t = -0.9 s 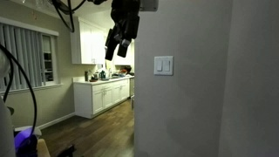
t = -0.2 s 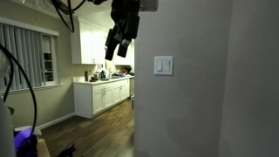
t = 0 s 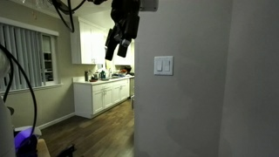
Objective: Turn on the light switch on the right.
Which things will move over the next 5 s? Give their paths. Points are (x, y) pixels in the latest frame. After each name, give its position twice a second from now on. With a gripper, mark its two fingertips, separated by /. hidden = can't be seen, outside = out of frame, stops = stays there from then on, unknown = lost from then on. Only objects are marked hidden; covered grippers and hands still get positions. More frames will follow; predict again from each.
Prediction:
gripper: (121, 56)/(109, 60) (121, 56)/(109, 60) (131, 60)/(117, 62) (160, 72)/(146, 72) (163, 72)/(160, 72) (162, 71)/(162, 71) (165, 69)/(165, 69) (169, 68)/(169, 68) (170, 67)/(170, 67) (169, 66)/(169, 66) (167, 66)/(167, 66)

